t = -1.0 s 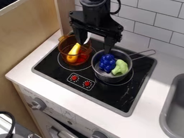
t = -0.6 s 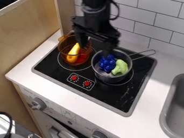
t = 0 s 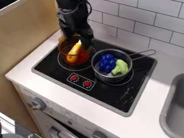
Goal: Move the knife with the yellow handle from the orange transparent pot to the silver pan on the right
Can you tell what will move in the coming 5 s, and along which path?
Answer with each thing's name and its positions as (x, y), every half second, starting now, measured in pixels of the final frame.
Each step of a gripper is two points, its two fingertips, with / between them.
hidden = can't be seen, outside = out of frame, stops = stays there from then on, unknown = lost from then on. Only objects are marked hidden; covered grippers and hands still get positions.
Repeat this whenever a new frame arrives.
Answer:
yellow-handled knife: (80, 43) (80, 44) (80, 44) (82, 46) (84, 50) (84, 39) (93, 36) (101, 44) (110, 52) (117, 58) (118, 58)
orange transparent pot: (75, 50) (75, 50) (75, 50) (76, 52) (78, 54) (77, 56) stops
black robot gripper: (70, 40)/(86, 49) (68, 42)/(80, 51) (70, 47)/(81, 55) (74, 50)/(83, 56) (76, 53)/(85, 57) (73, 45)/(83, 51) (80, 44)/(91, 50) (89, 45)/(103, 52) (99, 46)/(115, 54) (105, 47)/(124, 56) (99, 49)/(122, 58)

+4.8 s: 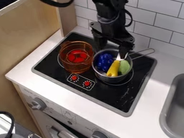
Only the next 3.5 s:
black robot gripper: (101, 49)/(122, 58) (97, 48)/(122, 57) (86, 53)/(112, 64) (71, 50)/(94, 63) (61, 44)/(80, 56) (52, 39)/(69, 51) (48, 39)/(63, 49) (40, 36)/(56, 49)

